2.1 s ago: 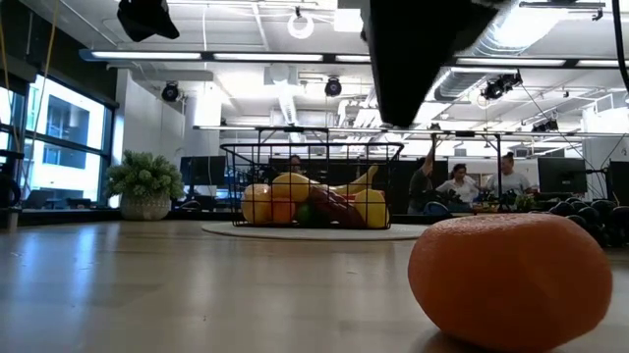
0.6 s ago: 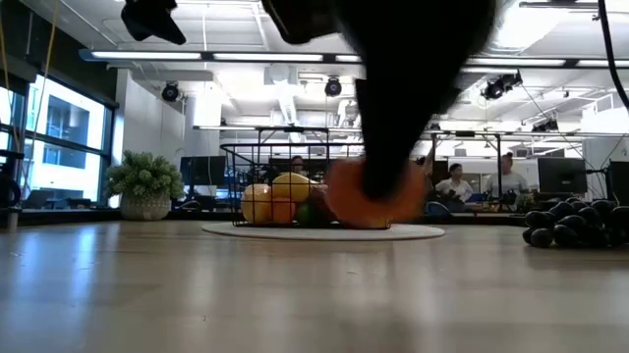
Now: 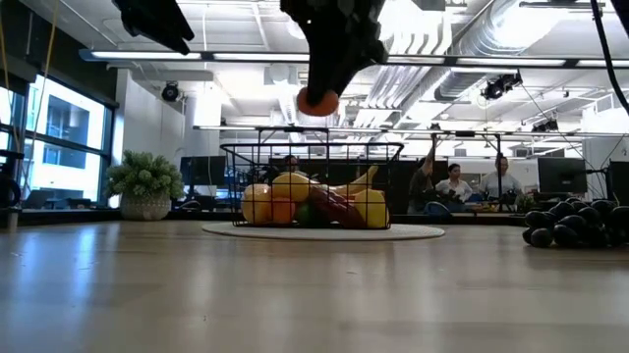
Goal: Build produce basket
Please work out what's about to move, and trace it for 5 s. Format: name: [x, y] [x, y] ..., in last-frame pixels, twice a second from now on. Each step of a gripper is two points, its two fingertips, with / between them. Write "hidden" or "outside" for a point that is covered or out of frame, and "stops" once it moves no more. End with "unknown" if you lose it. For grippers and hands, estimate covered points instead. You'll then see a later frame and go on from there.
orange tangerine: [317, 101] [318, 112] [315, 139] [315, 151] [341, 184] [347, 192] stops
robot's left gripper: [189, 53]/[192, 41] [189, 52]/[195, 43] [196, 45]/[209, 40] [196, 56]/[214, 51] [191, 63]/[210, 58] [190, 64]/[210, 59] [192, 63]/[209, 60] [197, 58]/[213, 57] [205, 64]/[221, 64] [212, 69]/[229, 66] [211, 70]/[230, 65]
robot's right gripper: [314, 104]/[324, 107] [317, 113]/[322, 117] [312, 136]/[316, 140] [312, 145]/[318, 151] [318, 143]/[326, 153] [334, 106]/[342, 115] [373, 92]/[386, 96] [411, 87]/[421, 86] [463, 105]/[467, 107] [539, 140]/[525, 145] [617, 189]/[568, 196]

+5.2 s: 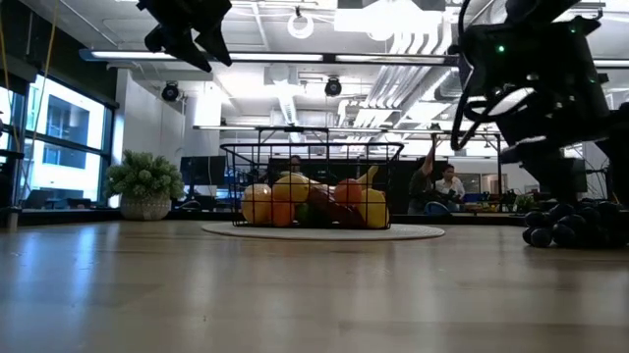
bunch of dark grapes: [582, 224] [585, 223] [550, 217] [506, 172] [424, 96] [358, 83] [342, 135] [344, 169] [347, 179] stops
robot's left gripper: [211, 70]/[230, 65] [211, 70]/[230, 65] [212, 69]/[229, 66] [212, 69]/[229, 66] [213, 69]/[229, 66] [212, 71]/[231, 65] [212, 71]/[229, 66] [211, 72]/[229, 67] [211, 71]/[229, 67] [219, 74]/[235, 61] [206, 69]/[217, 51]
robot's right gripper: outside/[576, 214] outside/[589, 244] [583, 233]/[579, 234] [511, 167]/[511, 167] [421, 87]/[421, 87] [355, 74]/[355, 74] [348, 136]/[348, 136] [350, 158]/[349, 158] [356, 159]/[346, 156] [353, 138]/[350, 137] [337, 78]/[344, 84]

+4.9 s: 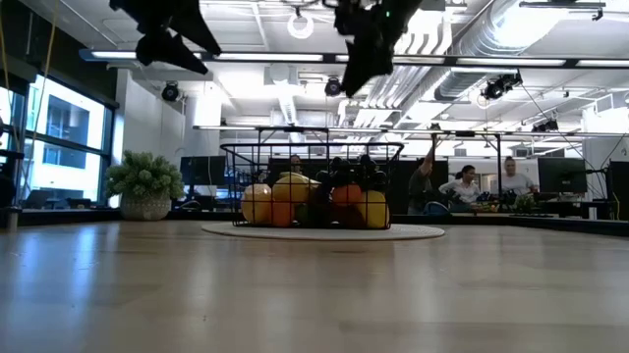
robot's left gripper: [208, 73]/[221, 57] [194, 71]/[199, 45] [173, 85]/[167, 56] [161, 94]/[146, 64] [162, 84]/[139, 54] stops
robot's right gripper: [342, 93]/[347, 97] [324, 13]/[332, 26] outside outside outside outside [479, 53]/[478, 68] [483, 103]/[481, 117] [485, 97]/[481, 111] stops

